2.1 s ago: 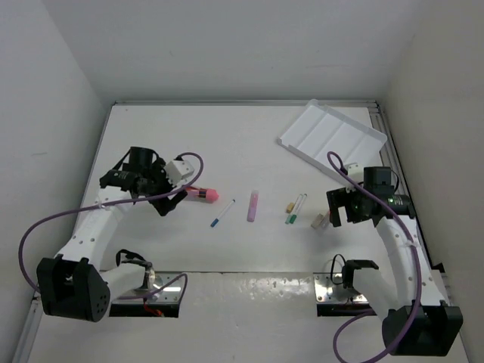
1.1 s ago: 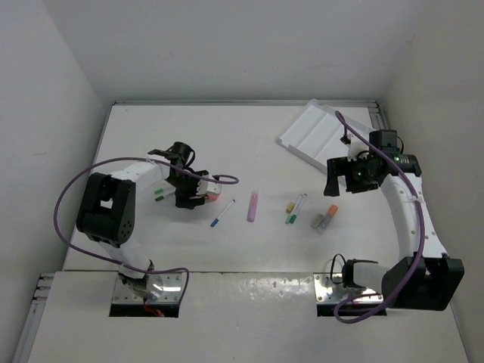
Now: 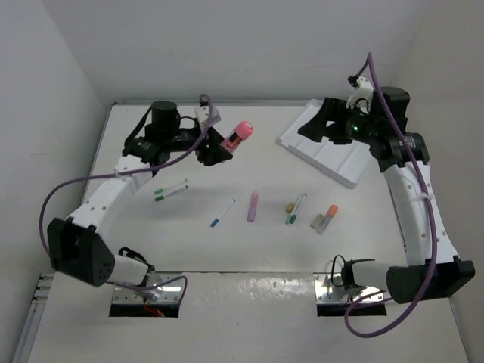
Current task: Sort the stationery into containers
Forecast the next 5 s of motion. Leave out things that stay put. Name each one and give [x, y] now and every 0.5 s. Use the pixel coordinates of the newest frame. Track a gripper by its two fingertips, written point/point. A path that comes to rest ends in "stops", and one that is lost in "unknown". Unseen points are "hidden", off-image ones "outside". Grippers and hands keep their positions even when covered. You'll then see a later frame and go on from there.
clear tube with pink cap: [236, 138] [244, 126] [255, 125] [288, 128] [360, 147] [364, 156] [360, 163] stops
white marker with dark green cap: [172, 194] [172, 194] [172, 194] [172, 194] [172, 194] [172, 194] [172, 194] [172, 194] [172, 194] [173, 194] [186, 191]
robot's left gripper: [228, 143]/[233, 156] [243, 133]/[247, 140] [248, 133]/[251, 140] [215, 117]/[234, 128] [195, 133]/[218, 145] [191, 143]/[214, 156] [185, 147]/[207, 159] [161, 176]/[172, 188] [162, 190]/[165, 195] [168, 194]/[171, 199] [182, 195]/[183, 197]
robot's right gripper: [300, 130]/[321, 131] [252, 123]/[270, 123] [242, 118]/[248, 118] [307, 108]/[315, 111] [363, 140]/[373, 144] [361, 148]/[372, 151] [358, 145]/[376, 150] [336, 136]/[355, 137] [317, 148]/[335, 146] stops

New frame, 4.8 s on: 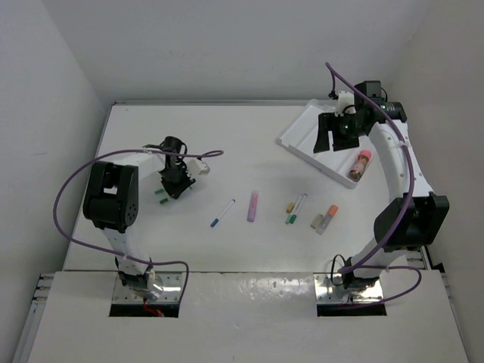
white marker with dark green cap: [175, 195] [203, 184] [231, 166] [240, 179] [240, 180] [248, 176] [323, 135] [343, 130] [336, 148] [339, 156] [340, 158]
robot's left gripper: [176, 194]/[178, 199] [198, 195]/[199, 197] [232, 158]/[234, 159] [242, 180]/[243, 179] [243, 180]/[243, 178] [237, 180]/[242, 171] [171, 127]/[195, 129] [150, 146]/[175, 156] [151, 159]/[172, 173] [159, 172]/[171, 185] [167, 187]/[173, 194]
robot's right gripper: [316, 151]/[333, 149] [326, 143]/[344, 139] [288, 173]/[293, 154] [243, 192]/[237, 177] [239, 194]/[234, 186] [233, 184]/[232, 183] [324, 99]/[326, 99] [347, 133]/[348, 134] [341, 133]/[347, 138] [332, 127]/[343, 135] [307, 122]/[321, 121]

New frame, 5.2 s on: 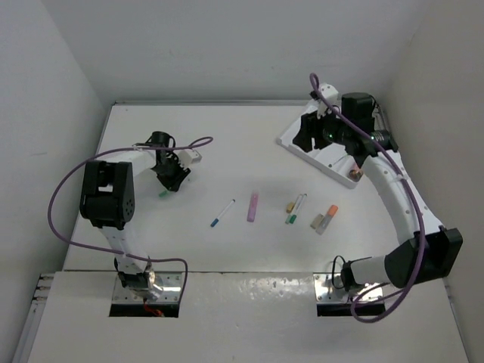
white marker with light green cap: [175, 188] [183, 183] [206, 174] [212, 184] [224, 185] [302, 129] [339, 135] [338, 141] [335, 146] stops
robot's left gripper: [175, 186]/[179, 191] [186, 185]/[187, 185] [210, 168]/[211, 168] [219, 187]/[220, 186] [219, 191]/[221, 182] [176, 163]/[194, 161] [171, 157]/[194, 167] [181, 170]/[201, 186] [201, 186]/[216, 201] [220, 200]/[230, 211] [232, 203]/[233, 203]
robot's right gripper: [294, 140]/[307, 133] [277, 166]/[285, 149] [244, 203]/[239, 187] [209, 196]/[205, 188] [206, 195]/[205, 194] [270, 95]/[272, 93] [341, 129]/[343, 130] [342, 131]/[346, 134] [338, 125]/[347, 131] [335, 126]/[345, 125] [324, 144]/[333, 141]

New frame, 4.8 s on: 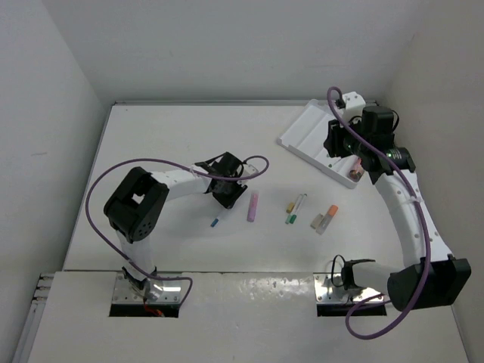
white marker with blue cap: [223, 213] [213, 204] hidden [228, 203] [230, 202] [241, 194] [290, 149] [330, 133] [340, 140] [340, 147] [340, 147]
robot's left gripper: [228, 203]/[233, 207] [224, 203]/[224, 204] [230, 212]/[230, 215] [238, 214]/[237, 215] [242, 214]/[241, 215] [246, 213]/[243, 215] [235, 161]/[241, 190] [200, 146]/[224, 161] [197, 163]/[220, 167] [228, 171]/[243, 178] [281, 192]/[286, 196]
robot's right gripper: [326, 143]/[335, 140] [320, 147]/[328, 144] [284, 158]/[297, 151] [252, 191]/[264, 186] [232, 197]/[241, 191] [222, 197]/[223, 196] [276, 143]/[277, 143] [335, 117]/[337, 118] [347, 130]/[349, 131] [340, 126]/[355, 132] [347, 141]/[364, 148]

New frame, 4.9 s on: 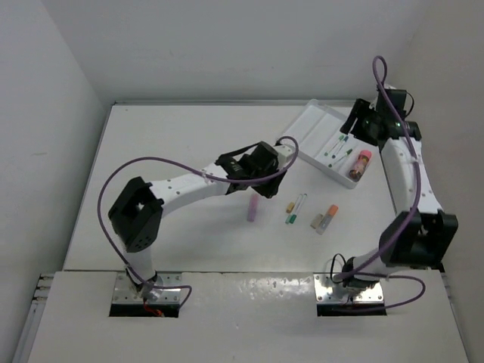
white marker with light green cap: [293, 209] [293, 209] [293, 209] [294, 209] [295, 209] [295, 209] [295, 209] [291, 207] [284, 197] [282, 190] [285, 194]
small yellow eraser: [290, 207] [290, 207] [290, 207] [290, 207] [290, 207] [290, 207] [290, 207] [285, 202] [283, 199] [284, 198] hidden
robot's left gripper: [271, 188]/[277, 192] [301, 190]/[305, 194] [295, 193]/[299, 198] [295, 193]/[300, 198] [295, 193]/[300, 198] [295, 193]/[300, 198] [294, 199]/[300, 204] [298, 199]/[298, 199] [292, 188]/[293, 188] stops
robot's right gripper: [343, 129]/[360, 136] [347, 163]/[364, 168] [349, 164]/[366, 170] [349, 164]/[366, 170] [348, 166]/[364, 173] [347, 167]/[363, 174] [346, 167]/[363, 174] [346, 167]/[362, 174] [327, 168]/[340, 162] [291, 209]/[290, 189] [277, 209]/[271, 195]

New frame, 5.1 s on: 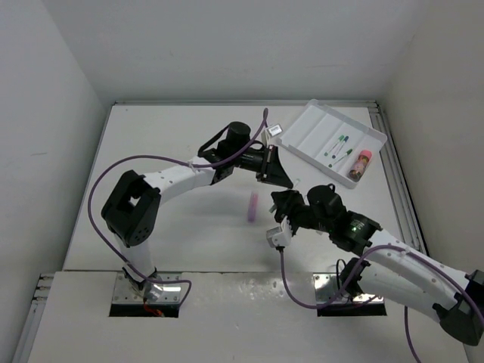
white marker with light green cap: [285, 195] hidden [349, 140] [340, 147] [334, 152] stops
white marker with dark green cap: hidden [299, 209] [299, 209] [299, 209] [299, 209] [299, 209] [301, 209] [294, 186] [298, 185] [303, 187] [295, 182]
robot's left gripper: [292, 185]/[293, 185] [242, 140]/[259, 136] [242, 141]/[264, 150] [243, 155]/[263, 166] [278, 179]/[294, 194] [299, 200]/[310, 209] [303, 203]/[308, 207] [294, 194]/[295, 195] [304, 178]/[305, 178] [310, 181]/[311, 180] [283, 163]/[297, 156]
robot's right gripper: [273, 200]/[271, 195] [299, 137]/[300, 135] [356, 122]/[358, 123] [339, 138]/[344, 141] [342, 127]/[354, 135] [371, 140]/[385, 148] [363, 144]/[377, 150] [344, 153]/[355, 148] [302, 205]/[303, 187] [289, 200]/[287, 190] [289, 176]/[289, 174]

